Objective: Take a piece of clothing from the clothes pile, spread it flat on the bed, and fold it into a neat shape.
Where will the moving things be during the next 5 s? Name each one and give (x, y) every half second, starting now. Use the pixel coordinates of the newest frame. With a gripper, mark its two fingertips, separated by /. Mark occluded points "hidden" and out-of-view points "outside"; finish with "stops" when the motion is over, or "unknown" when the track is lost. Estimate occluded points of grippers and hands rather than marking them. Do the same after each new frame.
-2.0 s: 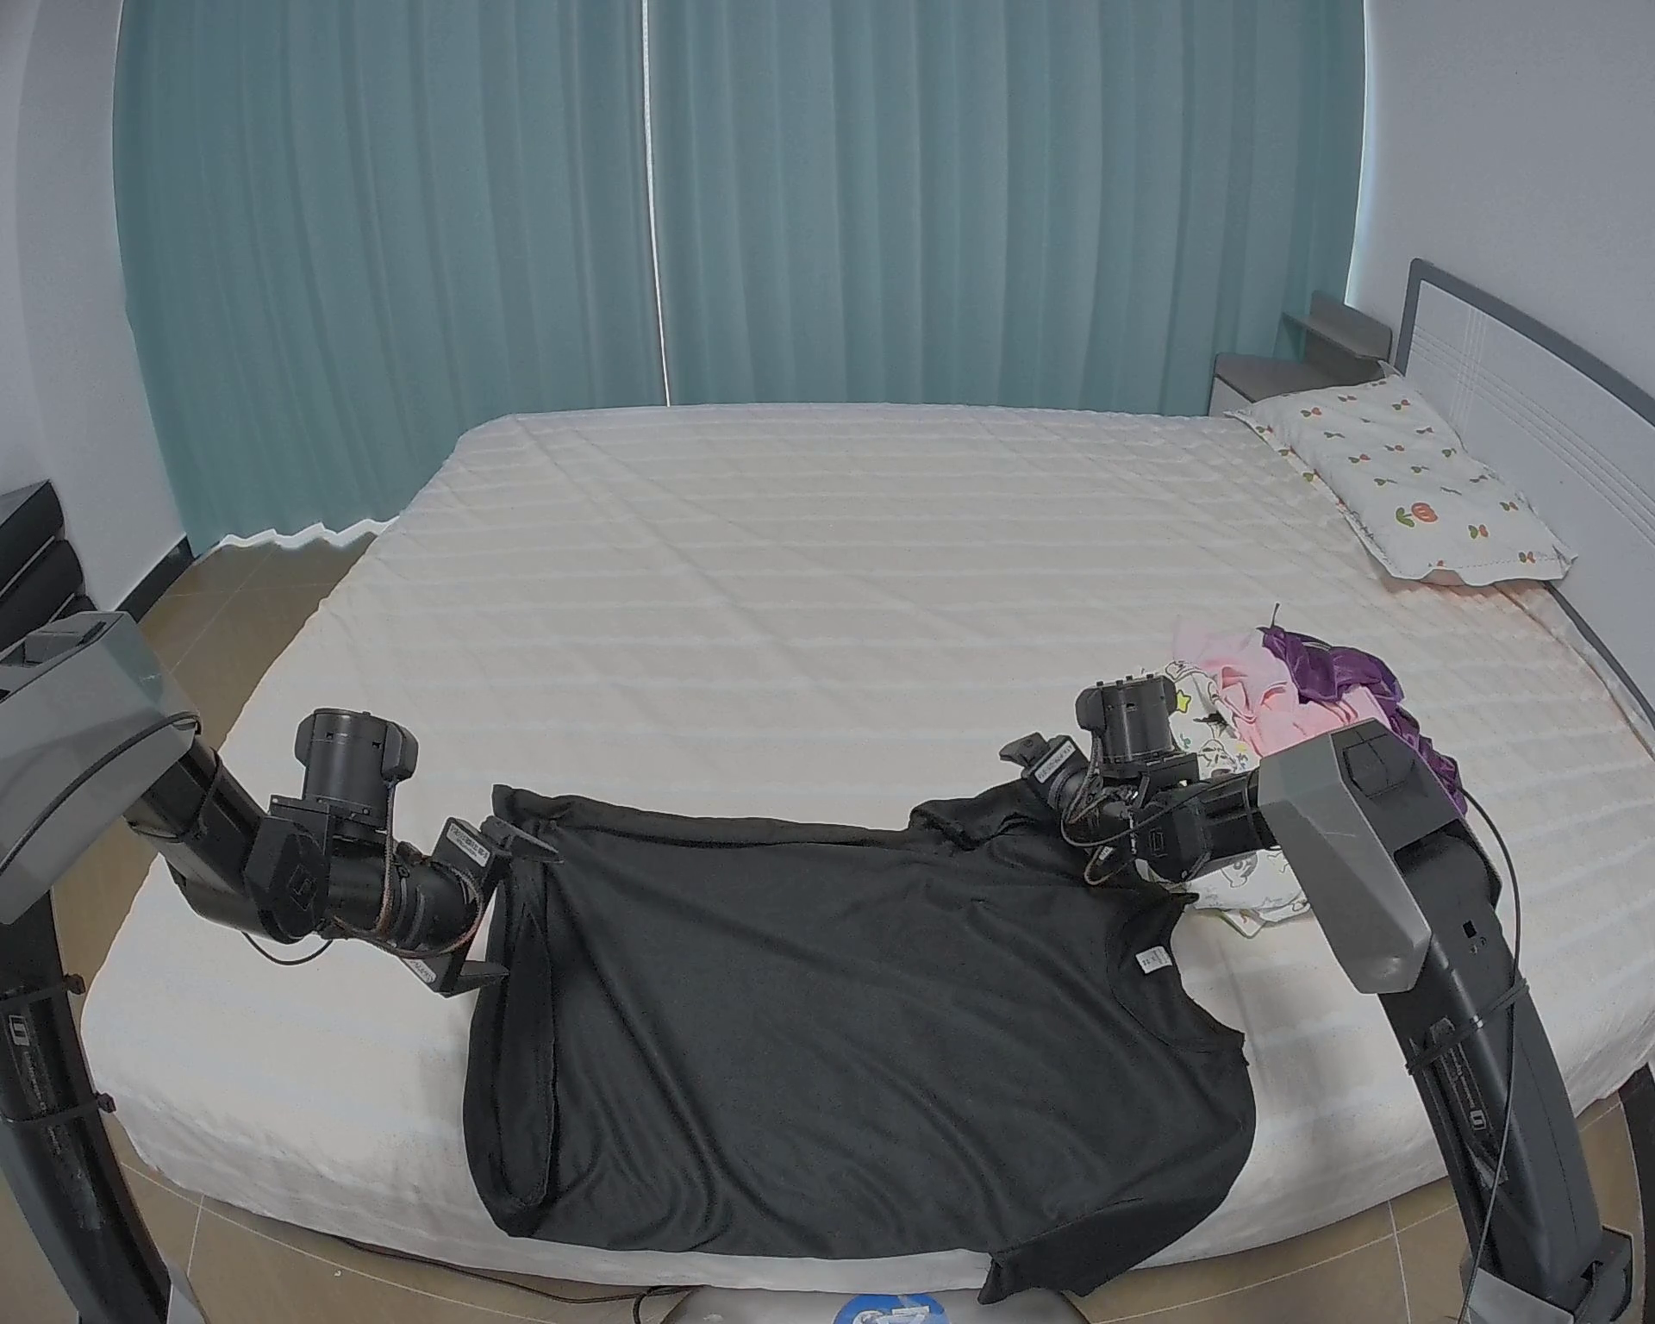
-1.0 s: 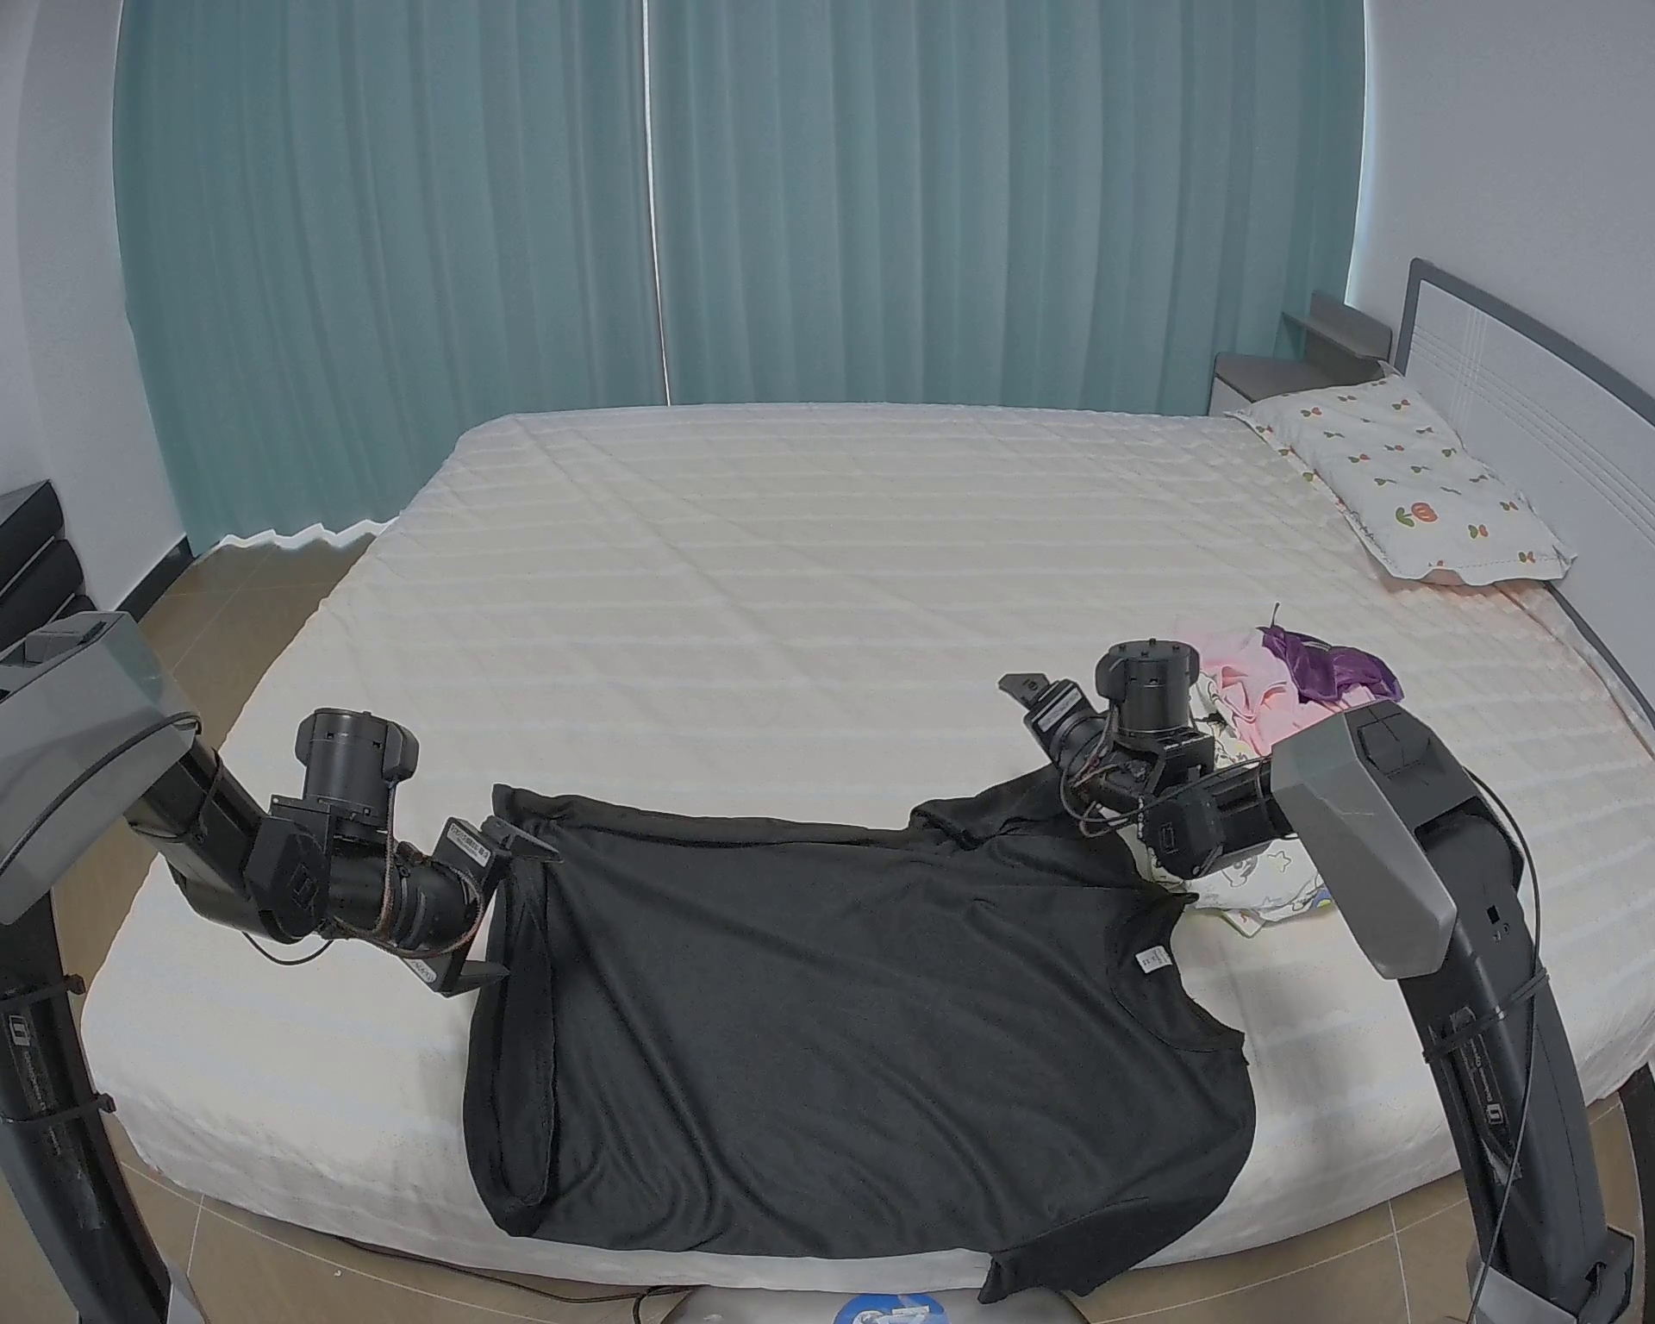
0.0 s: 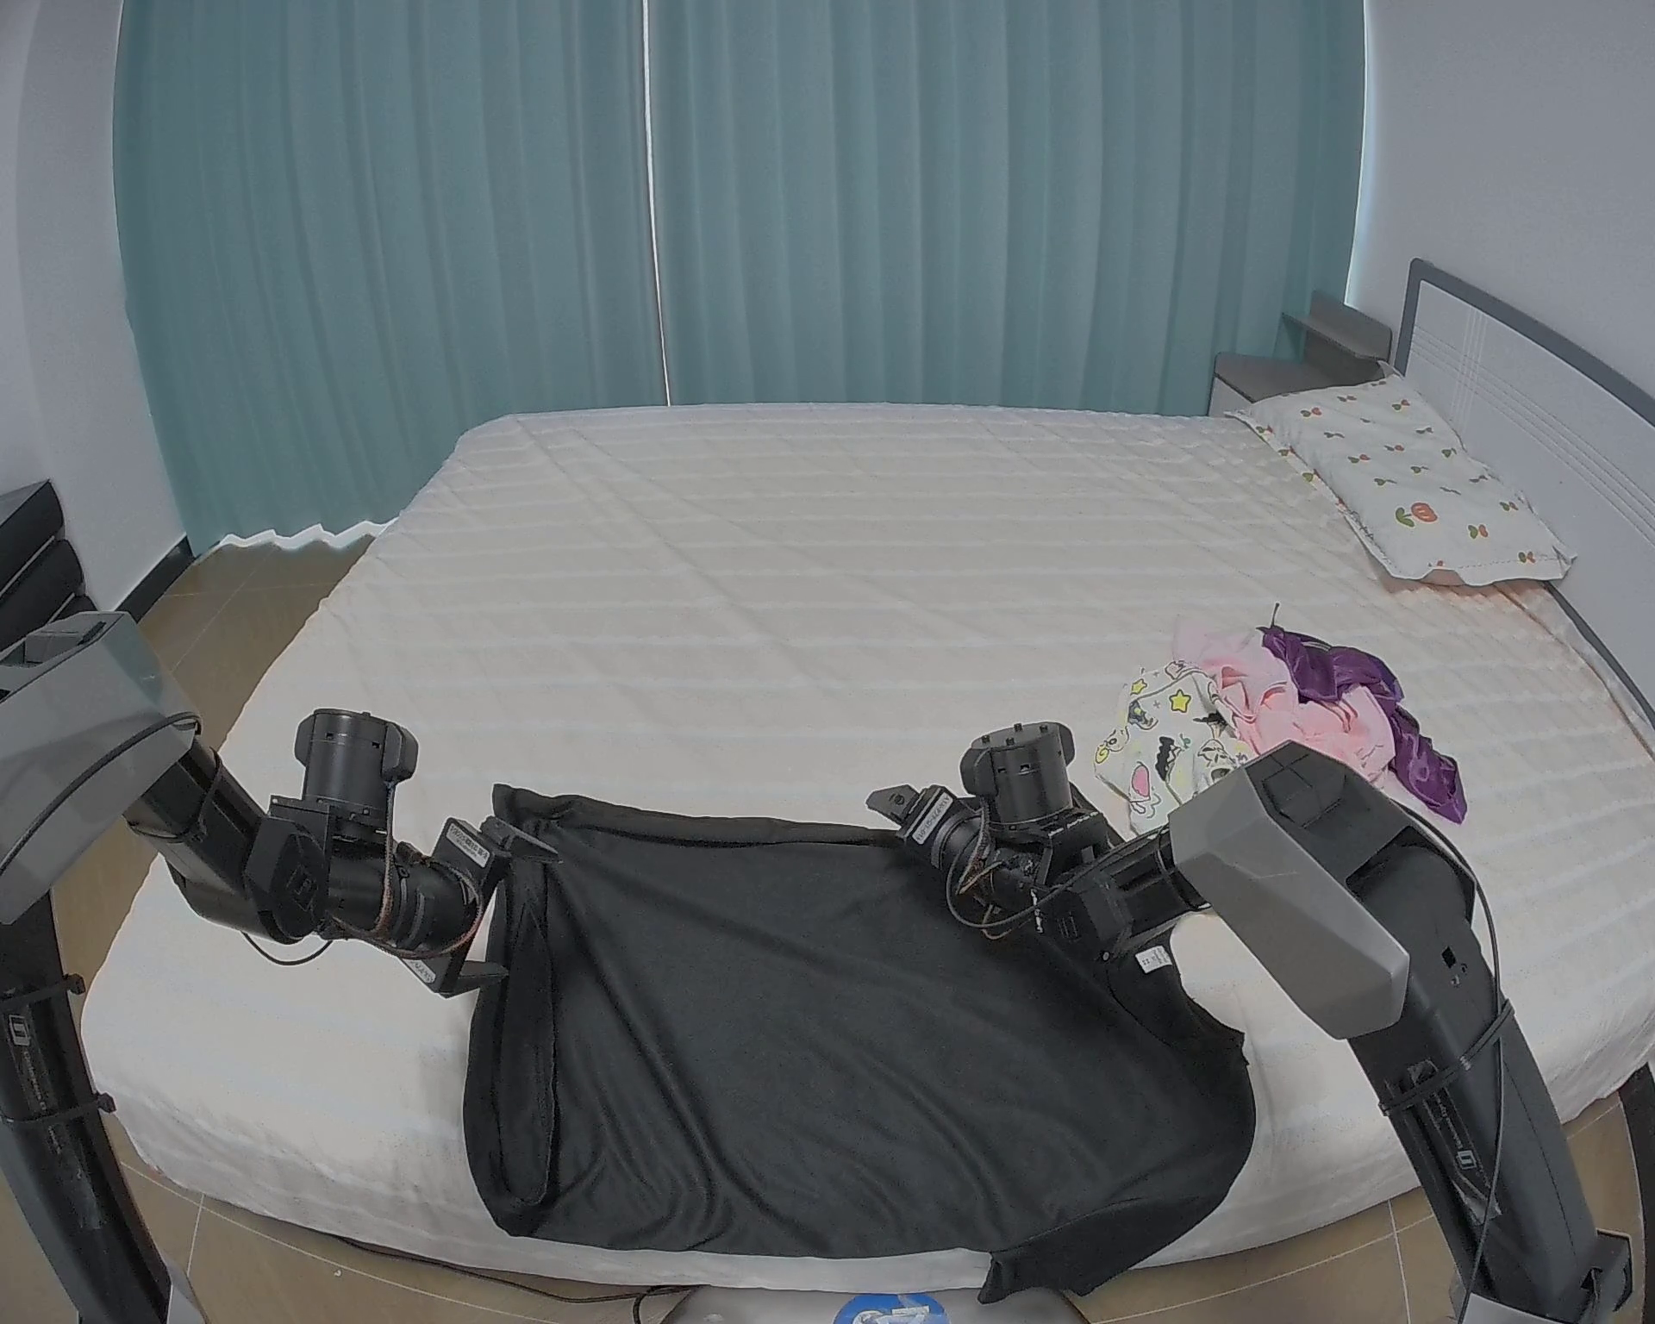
robot's left gripper: (507, 967)/(556, 859) (507, 967)/(556, 859) (502, 976)/(558, 874) (495, 1017)/(590, 954) (441, 1066)/(560, 1071) (377, 1098)/(493, 1107) (326, 1098)/(437, 1104) (289, 1088)/(393, 1092) (296, 1102)/(395, 1103) (304, 1087)/(393, 1065) (340, 1016)/(418, 959)
robot's right gripper: (883, 785)/(956, 850) (957, 666)/(1014, 732) (1005, 659)/(1071, 725) (1061, 804)/(1140, 857) (1134, 876)/(1202, 935) (1135, 906)/(1203, 965) (1133, 911)/(1201, 970) (1133, 915)/(1201, 974) stops

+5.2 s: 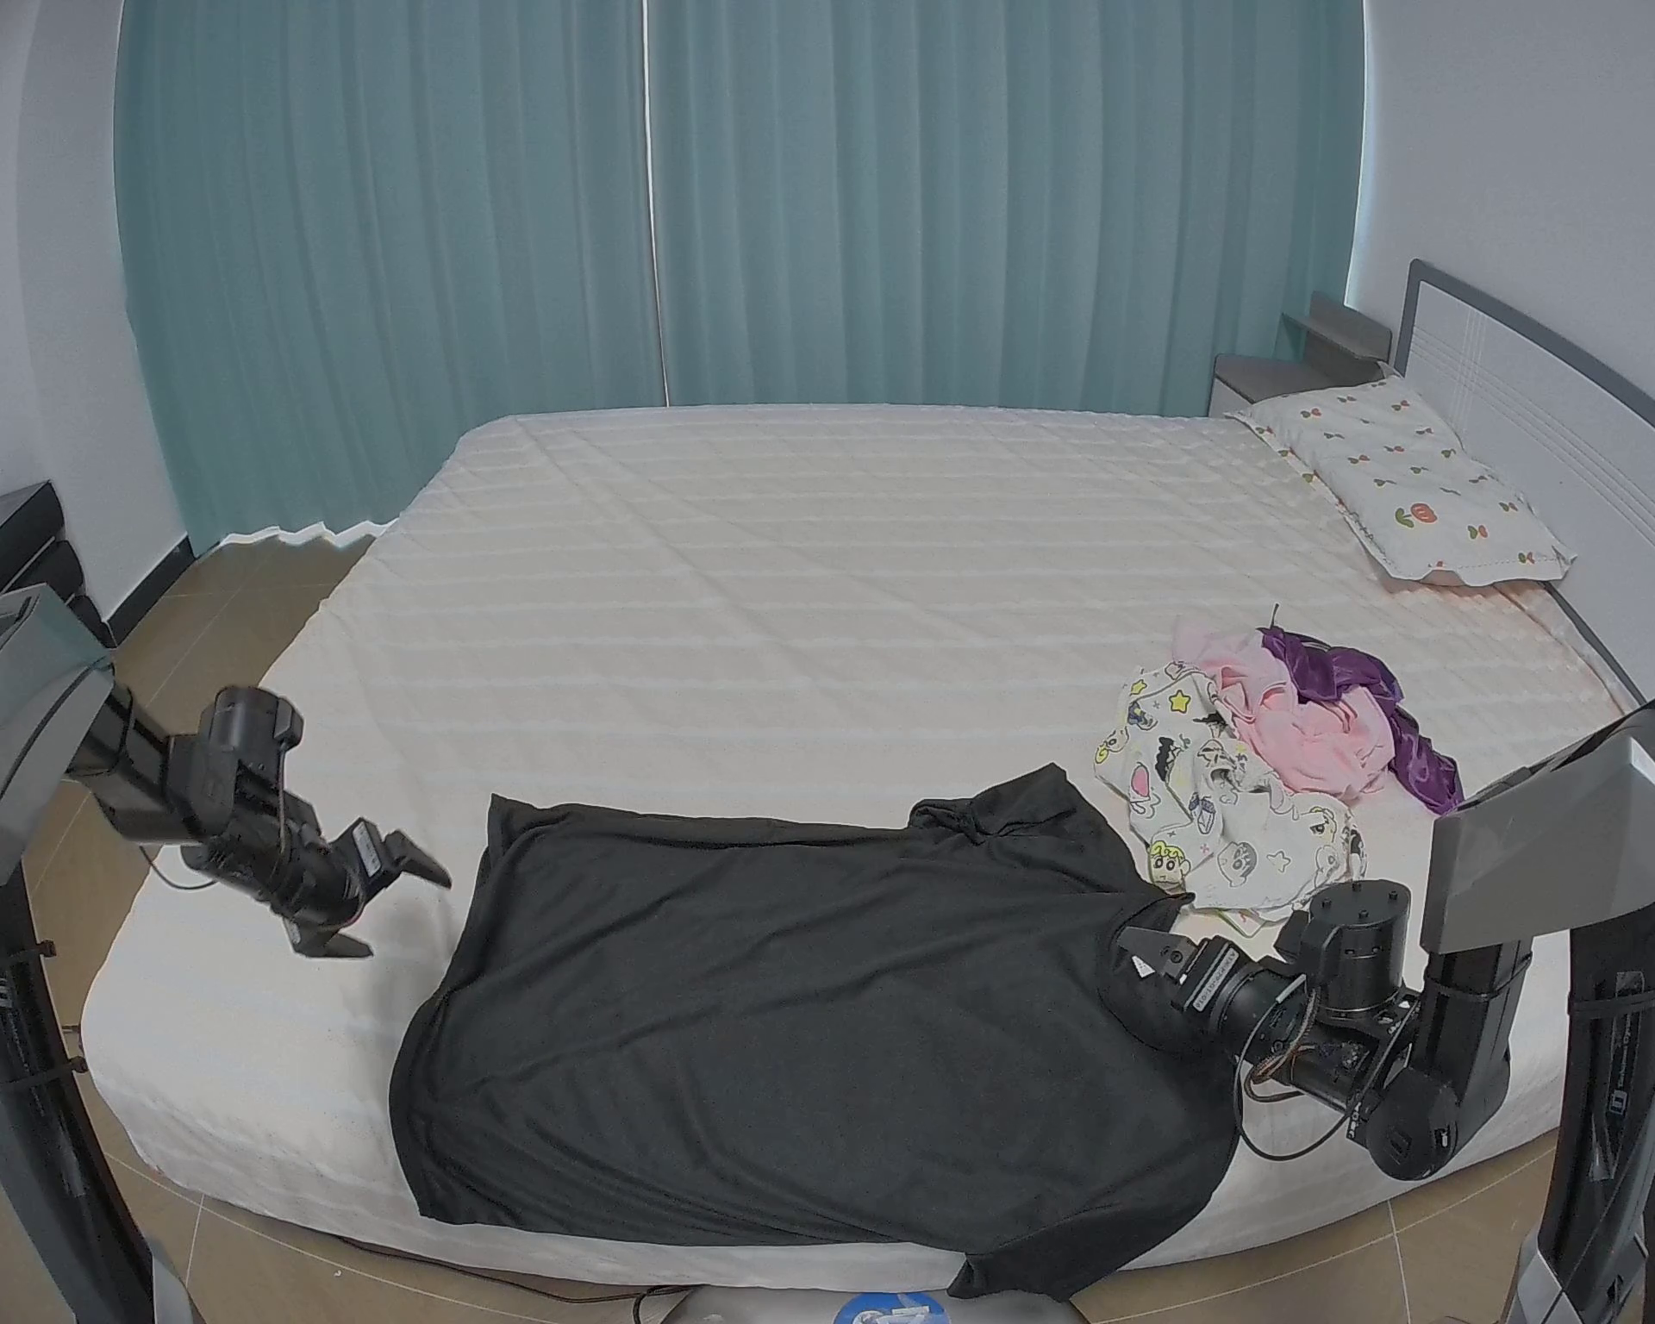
black T-shirt: (822, 1029) (822, 1029) (822, 1029) (822, 1028) (819, 1025) (817, 1021) (817, 1022) (818, 1024) (821, 1019) (825, 1006) (830, 996)
robot's left gripper: (383, 929)/(459, 861) (472, 830)/(546, 765) (490, 830)/(562, 771) (494, 831)/(549, 785) (476, 777)/(480, 774) (468, 773)/(471, 769) (471, 781)/(475, 778) (479, 788)/(483, 785) (480, 789)/(484, 786) (472, 773)/(475, 769) (467, 761)/(471, 757)
robot's right gripper: (1130, 930)/(1199, 987) (1125, 945)/(1196, 1001) (1120, 955)/(1192, 1009) (1120, 953)/(1192, 1008) (1119, 955)/(1191, 1010) (1132, 885)/(1200, 942) (1098, 786)/(1171, 837) (1055, 772)/(1128, 814) (1075, 804)/(1085, 810) (1115, 729)/(1119, 732) (1120, 695)/(1124, 698)

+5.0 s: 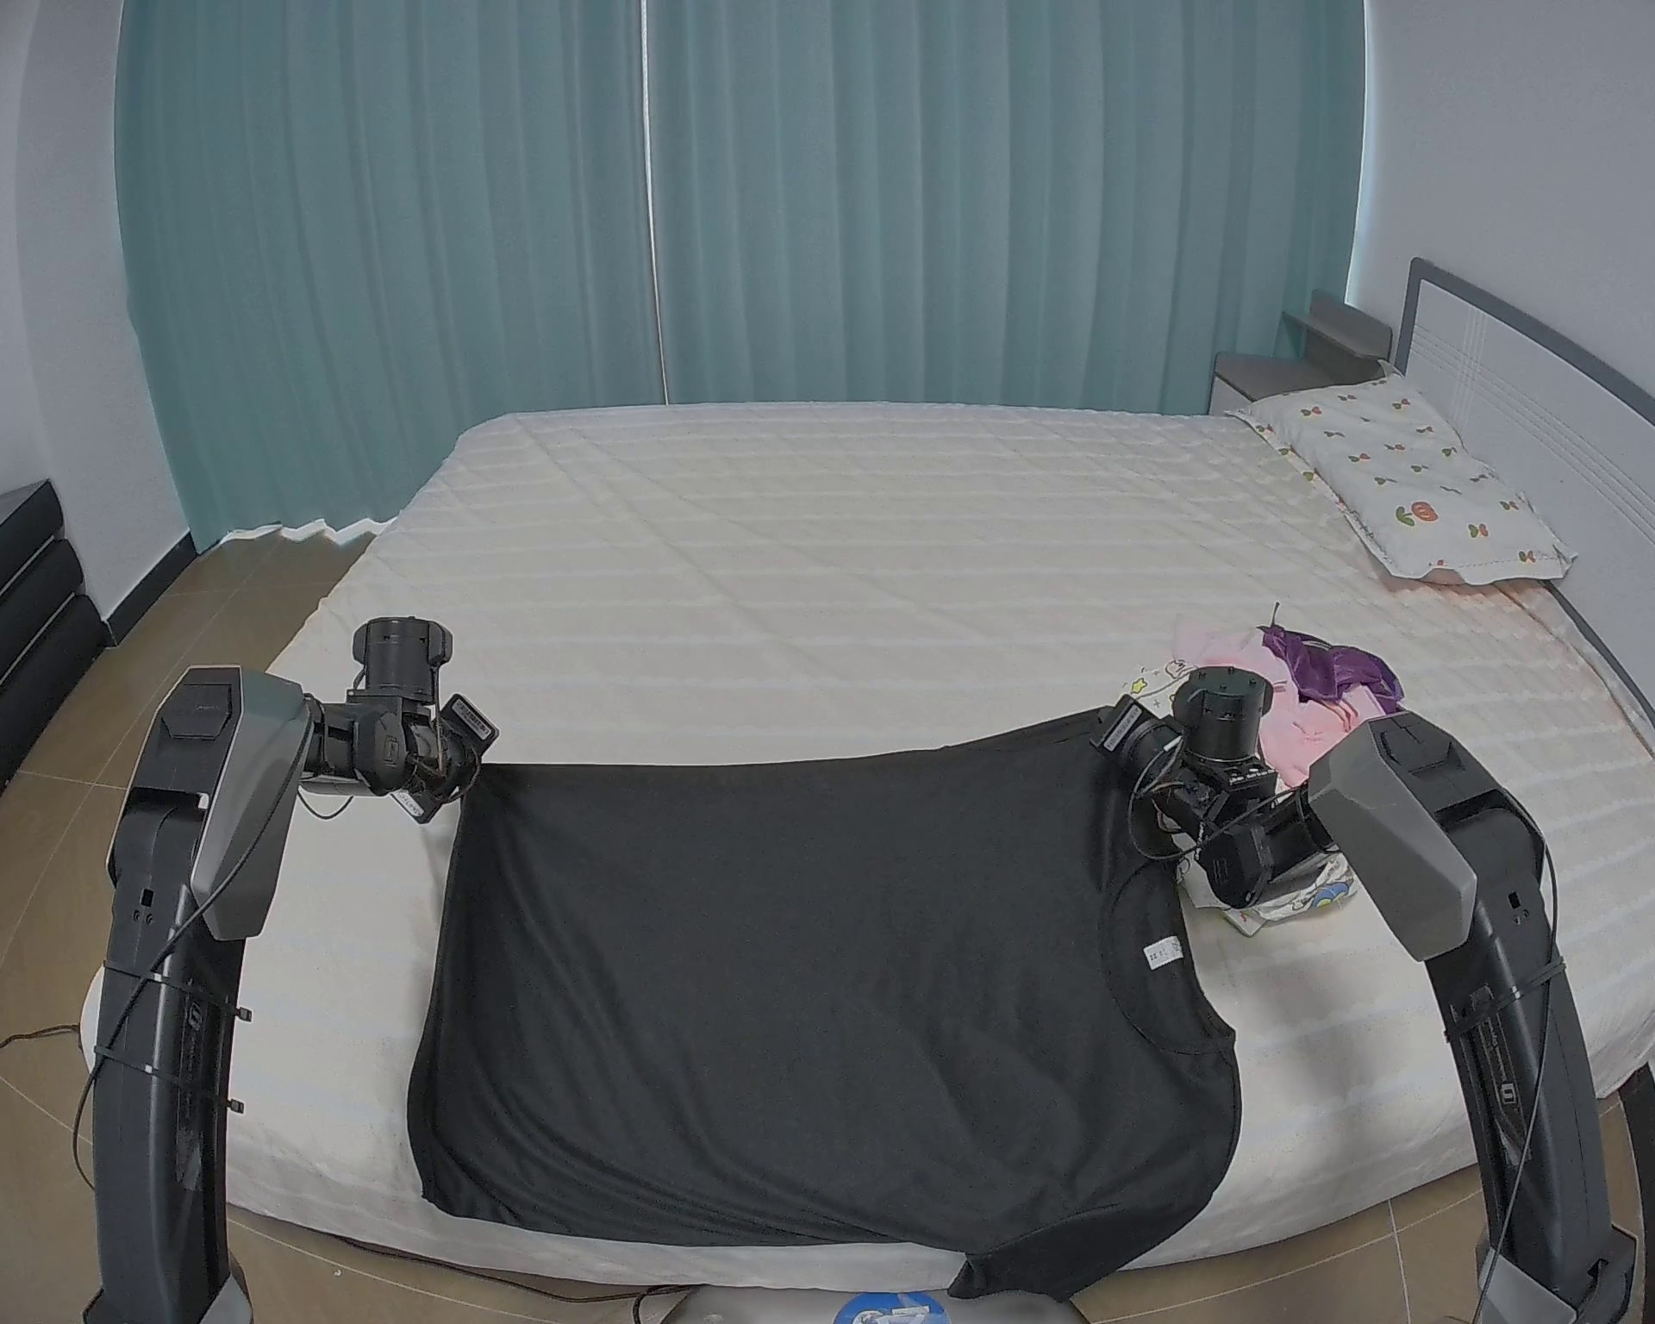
black T-shirt: (830, 996) (831, 982) (825, 1008) (825, 1002) (826, 971) (827, 939) (829, 918) (832, 912) stops
robot's left gripper: (467, 761)/(471, 757) (469, 760)/(472, 756) (455, 807)/(506, 742) (432, 816)/(488, 738) (406, 886)/(461, 801) (402, 1046)/(468, 977) (407, 1097)/(483, 1037) (410, 1097)/(485, 1037) (410, 1096)/(485, 1035) (418, 1073)/(496, 1010) (483, 1072)/(574, 1023)
robot's right gripper: (1120, 695)/(1124, 698) (1116, 645)/(1120, 648) (1074, 660)/(1138, 708) (1093, 711)/(1160, 762) (1137, 794)/(1207, 851) (1165, 895)/(1235, 949) (1159, 969)/(1235, 1000) (1143, 971)/(1207, 996) (1201, 896)/(1205, 898) (1191, 831)/(1230, 852) (1207, 839)/(1273, 883)

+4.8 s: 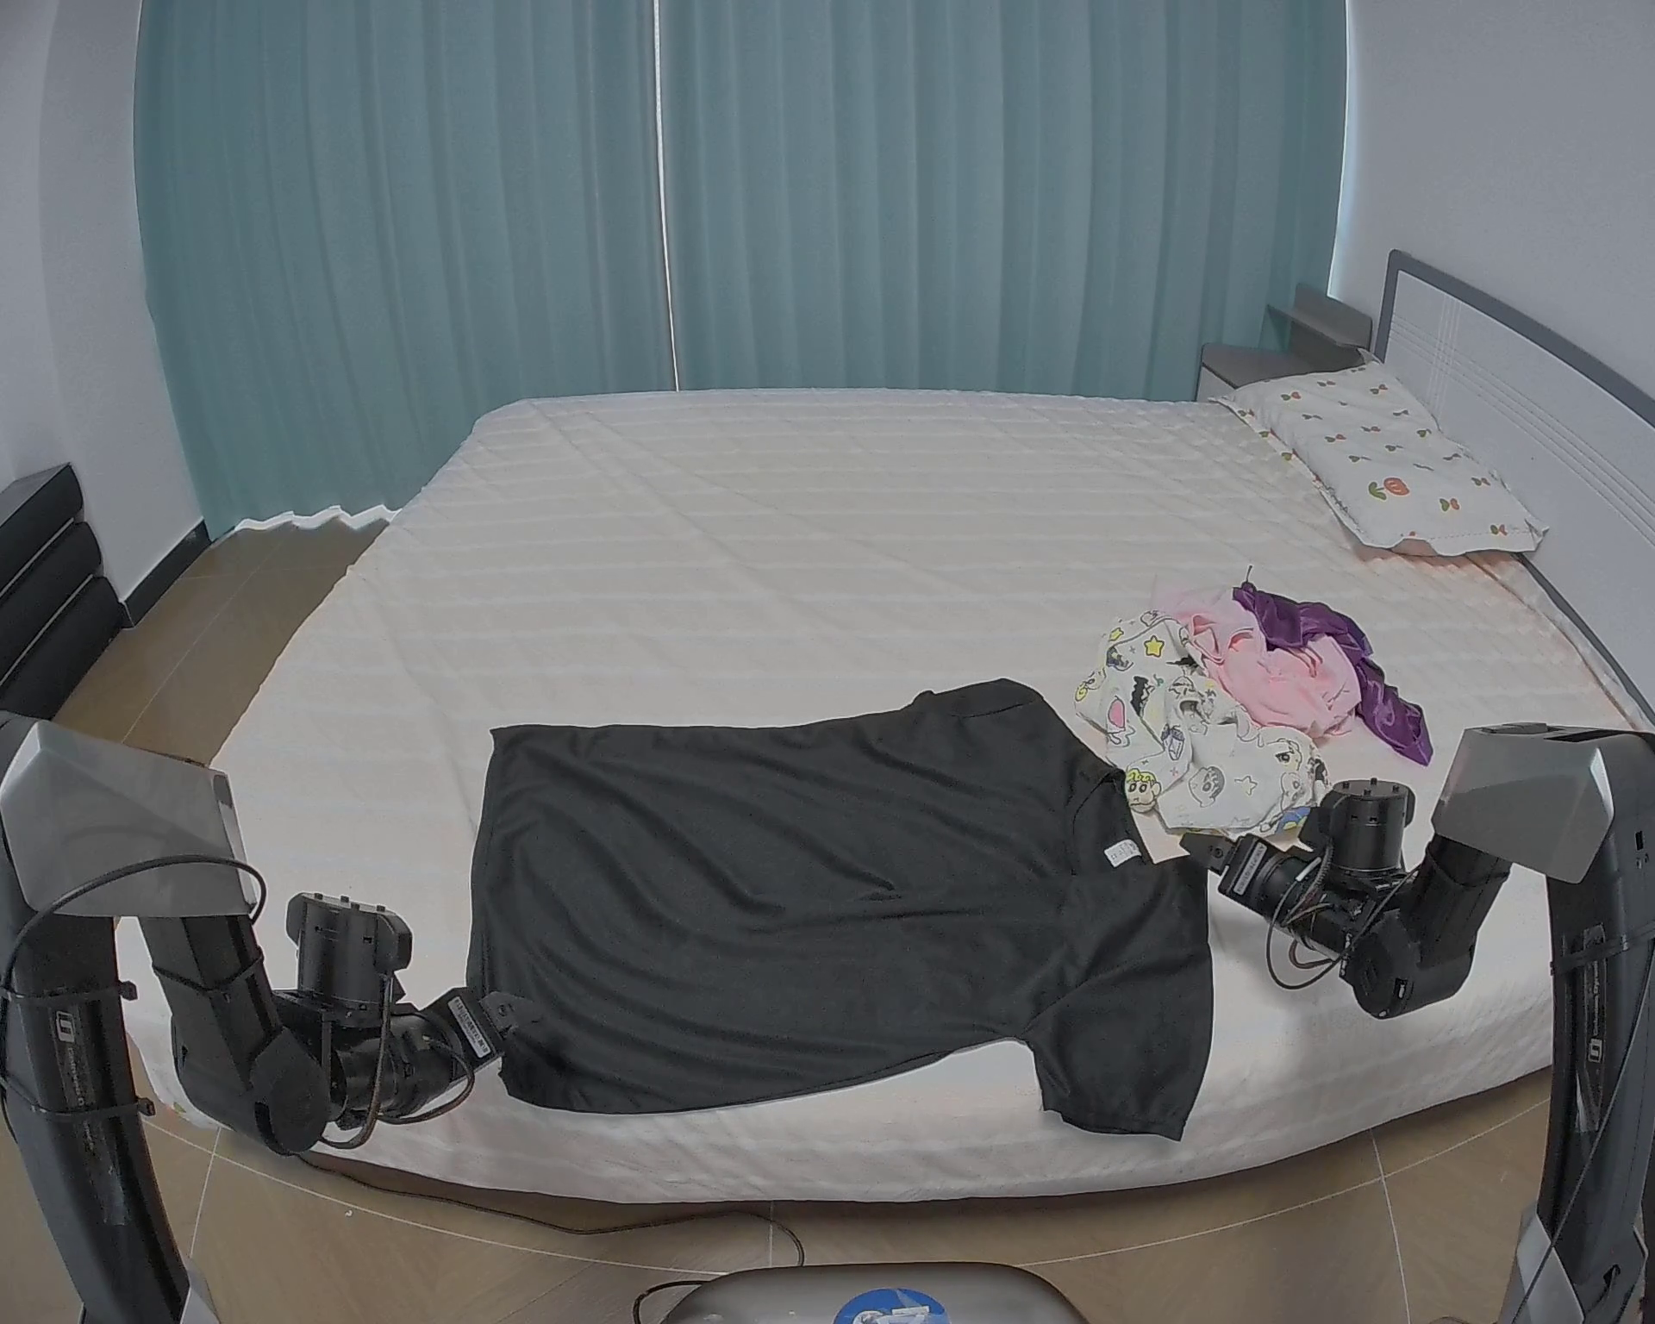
robot's left gripper: (454, 1068)/(539, 1013) (504, 1074)/(552, 1055) (476, 1081)/(482, 1078) (457, 1083)/(462, 1081) (458, 1047)/(463, 1044) (454, 967)/(459, 963) (467, 979)/(472, 975) (470, 992)/(474, 988) stops
robot's right gripper: (1197, 833)/(1264, 875) (1209, 853)/(1275, 898) (1177, 896)/(1246, 936) (1148, 917)/(1220, 953) (1156, 924)/(1182, 938) (1159, 865)/(1164, 868) (1154, 902)/(1223, 943) (1120, 1029)/(1199, 1063) (1091, 1042)/(1177, 1071) (1147, 1068)/(1151, 1070) (1220, 1085)/(1224, 1086)

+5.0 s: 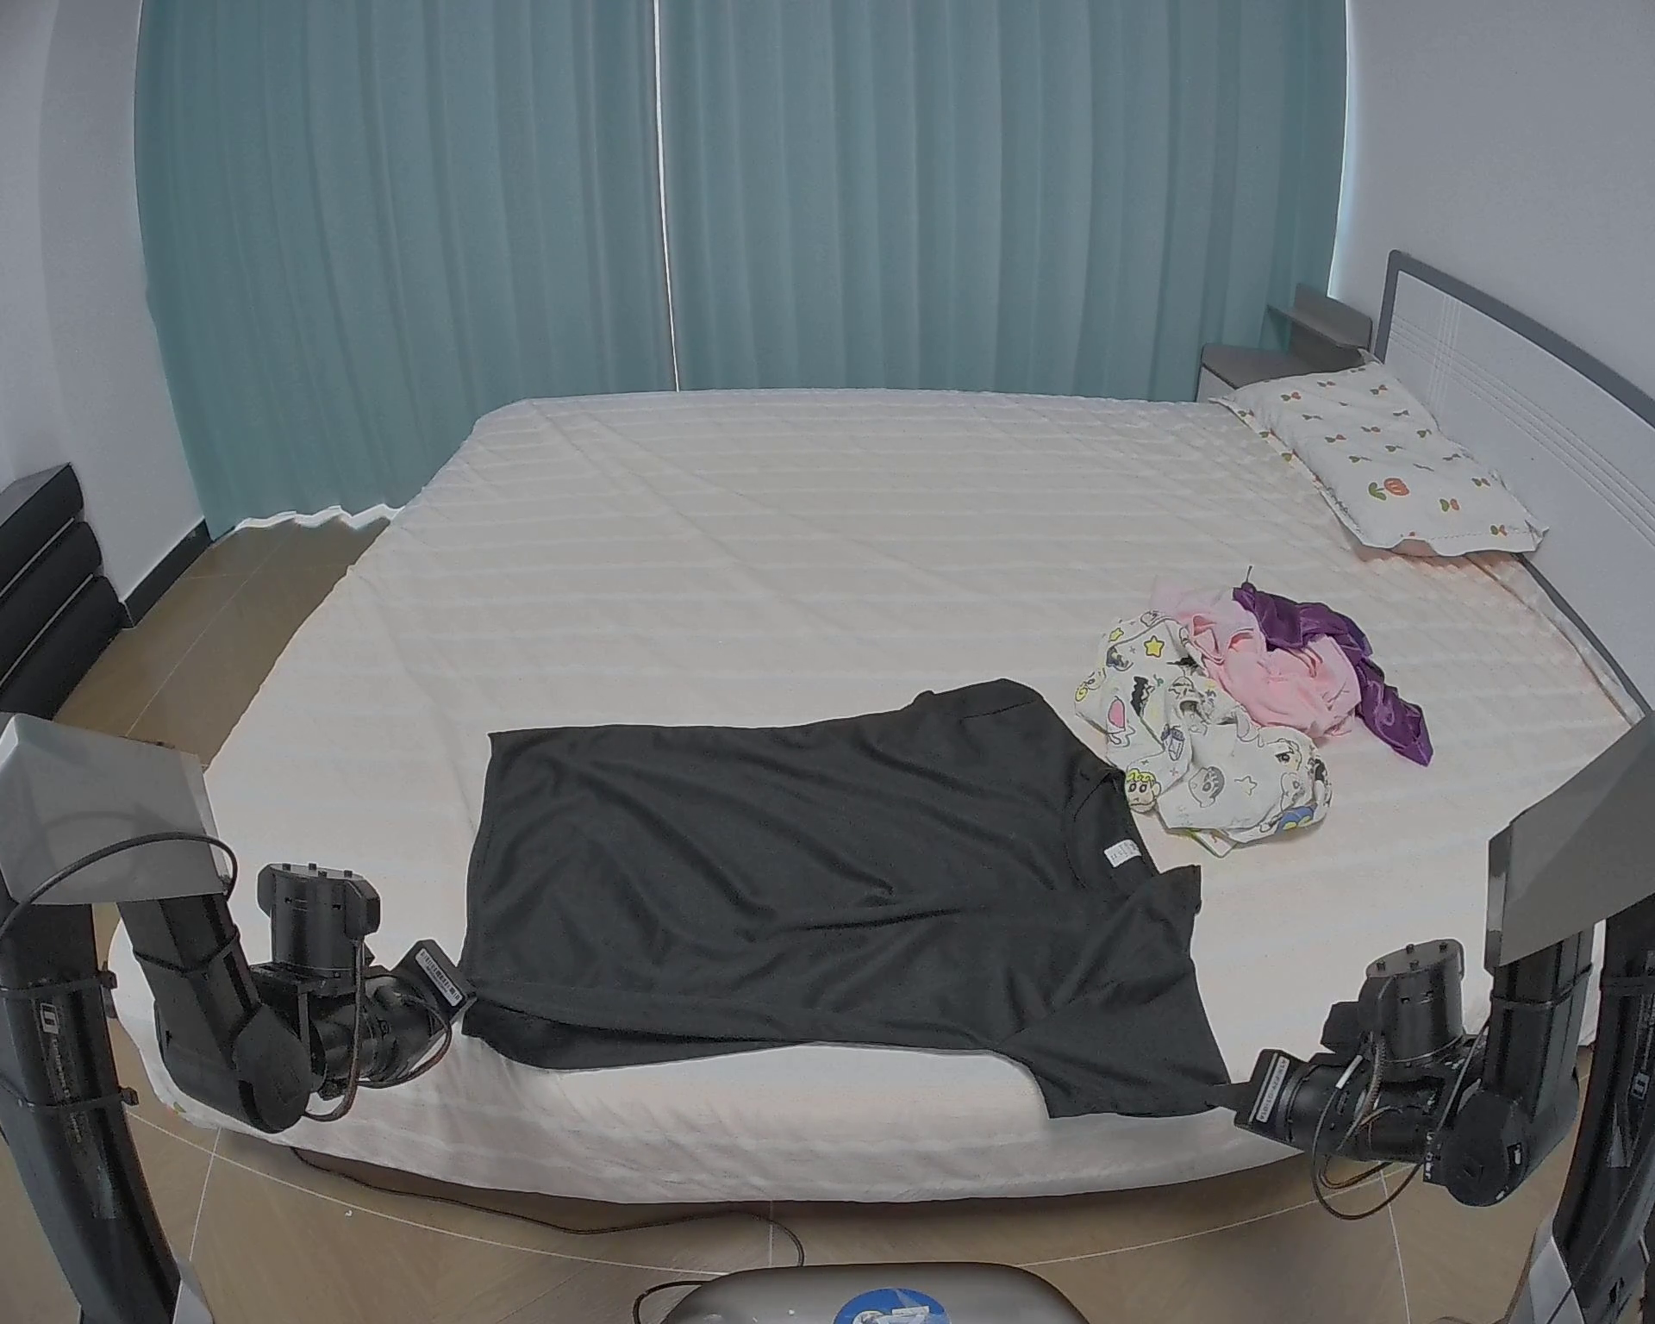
black T-shirt: (833, 895) (834, 906) (835, 917) (834, 926) (833, 936) (832, 934) (829, 915) (827, 899) stops
robot's left gripper: (461, 995)/(465, 990) (435, 1005)/(440, 1001) (401, 1035)/(406, 1033) (391, 1075)/(397, 1074) (378, 1107)/(385, 1106) (387, 1014)/(393, 1012) (403, 936)/(409, 932) (436, 906)/(442, 903) (462, 905)/(467, 902) (473, 912)/(478, 909) (427, 942)/(500, 877)
robot's right gripper: (1220, 1085)/(1224, 1086) (1238, 1118)/(1242, 1120) (1250, 1141)/(1254, 1143) (1246, 1180)/(1251, 1180) (1256, 1192)/(1261, 1192) (1239, 995)/(1244, 997) (1197, 859)/(1202, 862) (1161, 804)/(1165, 807) (1137, 792)/(1141, 794) (1111, 792)/(1116, 795) (1123, 829)/(1128, 832)

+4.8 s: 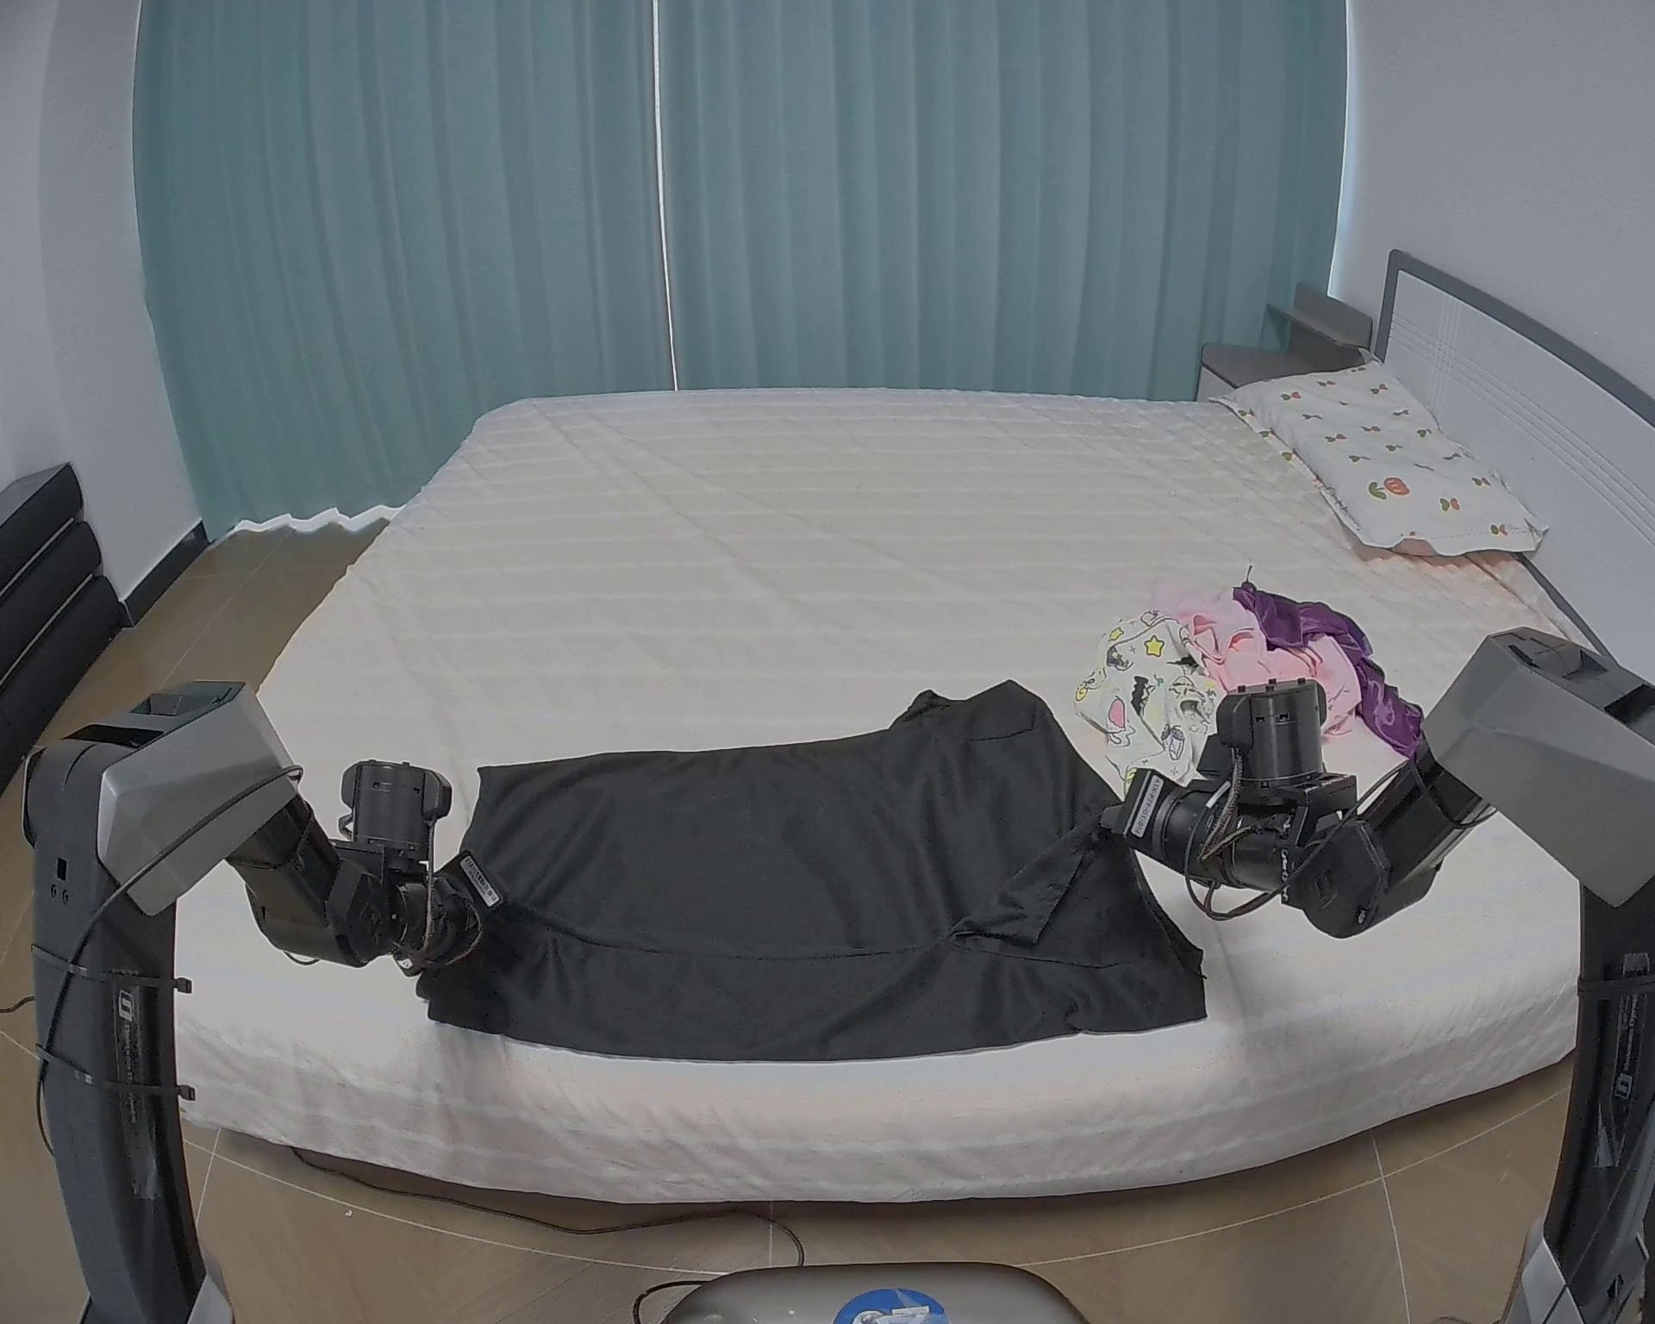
black T-shirt: (822, 895) (822, 896) (822, 897) (822, 897) (822, 897) (822, 896) (822, 896) (822, 897) (822, 932) stops
robot's left gripper: (442, 937)/(507, 886) (401, 940)/(472, 870) (409, 973)/(476, 896) (410, 984)/(478, 907) (413, 990)/(480, 913) (413, 992)/(480, 914) (413, 994)/(480, 917) (404, 981)/(467, 897) (419, 973)/(482, 888) (439, 961)/(511, 886) (453, 956)/(485, 928)
robot's right gripper: (1112, 815)/(1116, 817) (1148, 865)/(1153, 868) (1128, 977)/(1187, 998) (1103, 915)/(1186, 958) (1085, 904)/(1146, 938) (1136, 887)/(1140, 889) (1109, 854)/(1156, 889) (1140, 873)/(1205, 942) (1162, 895)/(1219, 965) stops

